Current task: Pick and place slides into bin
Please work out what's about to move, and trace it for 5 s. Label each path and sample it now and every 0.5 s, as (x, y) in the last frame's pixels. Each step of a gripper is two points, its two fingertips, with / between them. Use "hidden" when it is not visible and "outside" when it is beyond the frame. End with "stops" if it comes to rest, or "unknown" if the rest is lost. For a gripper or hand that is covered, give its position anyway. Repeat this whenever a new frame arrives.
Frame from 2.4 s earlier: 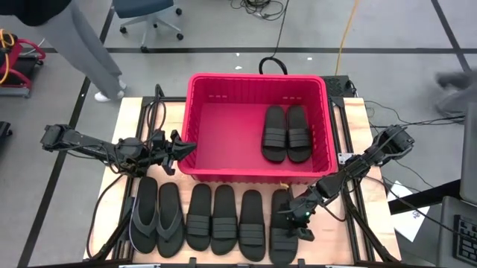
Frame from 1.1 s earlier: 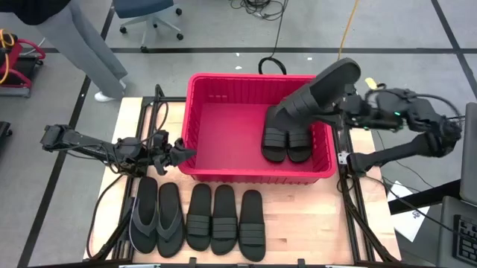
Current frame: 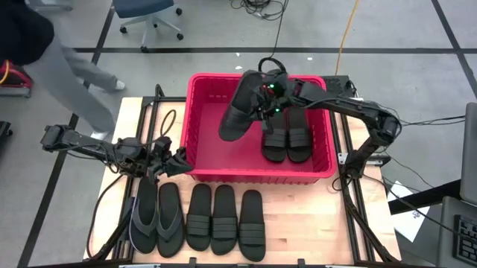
black slide sandal: (241, 106) (246, 118) (248, 126) (250, 128) (251, 128) (252, 129) stops
robot's left gripper: (192, 170)/(192, 171) (192, 164)/(192, 165) stops
robot's right gripper: (245, 118)/(245, 118) (248, 130)/(248, 130) (252, 134)/(252, 134) (258, 134)/(258, 134) (259, 136)/(259, 136) (259, 137)/(258, 134) (252, 132)/(250, 125) (237, 133)/(236, 132) (230, 143)/(230, 143) (235, 152)/(235, 152) (239, 149)/(239, 149)

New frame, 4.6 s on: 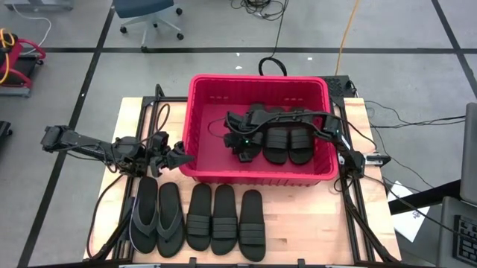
robot's left gripper: (194, 160)/(194, 160) (194, 163)/(193, 163) (192, 161)/(192, 162) (187, 166)/(187, 167) (188, 161)/(188, 161) (212, 149)/(211, 149) (248, 200)/(248, 200) (233, 206)/(233, 212) (252, 220)/(251, 230) (254, 223)/(254, 233) (251, 228)/(252, 237)
robot's right gripper: (238, 151)/(238, 151) (238, 148)/(238, 148) (230, 125)/(230, 125) (250, 124)/(250, 124) (259, 140)/(259, 140) (297, 158)/(297, 158) (306, 154)/(306, 154) (282, 154)/(282, 154) (288, 161)/(288, 161) (296, 170)/(296, 170) (298, 170)/(298, 170)

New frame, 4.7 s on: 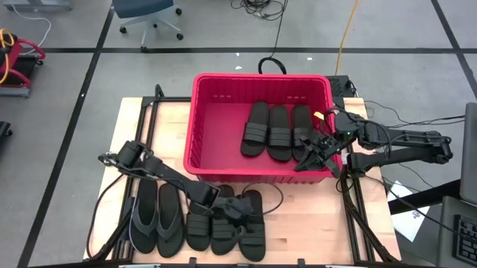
black slide sandal: (252, 226) (252, 224) (253, 224) (248, 214) (219, 152) (225, 125) (230, 124) (232, 129) (232, 133) (233, 128) (232, 129)
robot's left gripper: (253, 223)/(254, 232) (250, 230)/(250, 238) (256, 237)/(255, 237) (242, 229)/(242, 229) (212, 169)/(212, 169) (223, 130)/(223, 130) (227, 138)/(227, 138) (229, 136)/(229, 137) (229, 138)/(229, 138) (230, 132)/(230, 132) (230, 130)/(229, 131)
robot's right gripper: (297, 170)/(297, 170) (297, 169)/(297, 169) (297, 168)/(297, 168) (297, 169)/(297, 169) (292, 161)/(292, 161) (290, 156)/(290, 156) (289, 154)/(289, 154) (287, 144)/(287, 144) (287, 137)/(287, 137) stops

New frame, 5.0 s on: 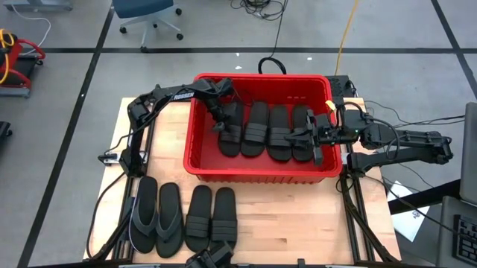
black slide sandal: (224, 223) (224, 223) (224, 223) (224, 223) (224, 223) (224, 223) (224, 223) (224, 223) (224, 223) (223, 233) (221, 234)
robot's left gripper: (230, 130)/(229, 131) (232, 126)/(231, 133) (233, 118)/(232, 128) (237, 100)/(236, 106) (215, 154)/(215, 154) (203, 196)/(203, 196) (215, 217)/(215, 218) (229, 211)/(228, 213) (225, 216)/(222, 227) (219, 230)/(216, 240) (216, 236)/(214, 242)
robot's right gripper: (287, 137)/(287, 137) (287, 138)/(287, 138) (284, 141)/(284, 141) (285, 140)/(285, 140) (286, 142)/(286, 142) (286, 139)/(286, 139) (287, 135)/(287, 135) (290, 149)/(290, 149) stops

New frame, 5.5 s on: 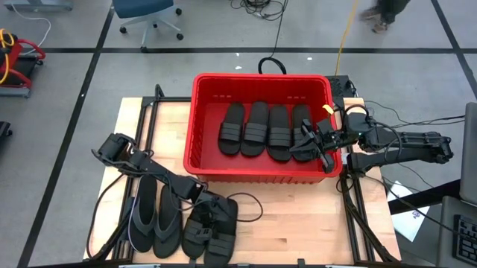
black slide sandal: (221, 234) (227, 209) (232, 184) (237, 147) (242, 114) (253, 106) (260, 105) (261, 104) (259, 103) (258, 104) (265, 102)
robot's left gripper: (219, 233)/(217, 239) (220, 240)/(220, 240) (219, 230)/(219, 230) (236, 150)/(236, 150) (243, 113)/(243, 113) (259, 110)/(259, 110) (263, 110)/(263, 110) (262, 110)/(262, 110) (261, 113)/(261, 113) (258, 118)/(258, 118) (258, 116)/(259, 117)
robot's right gripper: (291, 150)/(291, 150) (291, 150)/(291, 150) (290, 151)/(290, 151) (290, 141)/(290, 141) (295, 120)/(296, 112) (283, 116)/(288, 101) (281, 114)/(285, 100) (282, 113)/(286, 102) (283, 108)/(286, 97) (269, 112)/(271, 102) (272, 106)/(272, 106)

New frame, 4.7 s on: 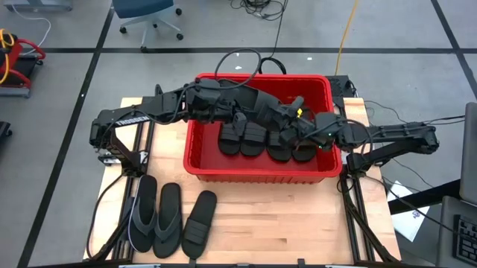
black slide sandal: (258, 105) (270, 100) (283, 98) (286, 97) (291, 101) (291, 120) (290, 122) (286, 111) (282, 102) (276, 103) (274, 102)
robot's left gripper: (258, 118)/(258, 118) (258, 115)/(259, 117) (255, 107)/(258, 114) (201, 66)/(204, 77) (180, 54)/(184, 64) (192, 58)/(196, 66) (196, 57)/(200, 65) (212, 77)/(213, 85) (251, 100)/(249, 108) (267, 100)/(267, 108) (268, 102)/(268, 110)
robot's right gripper: (269, 109)/(270, 103) (279, 104)/(279, 104) (307, 96)/(307, 96) (302, 101)/(302, 101) (308, 104)/(308, 104) (307, 118)/(307, 118) (305, 126)/(305, 126) (300, 113)/(301, 112) (300, 103)/(300, 103) (292, 104)/(292, 104) (291, 103)/(291, 102)

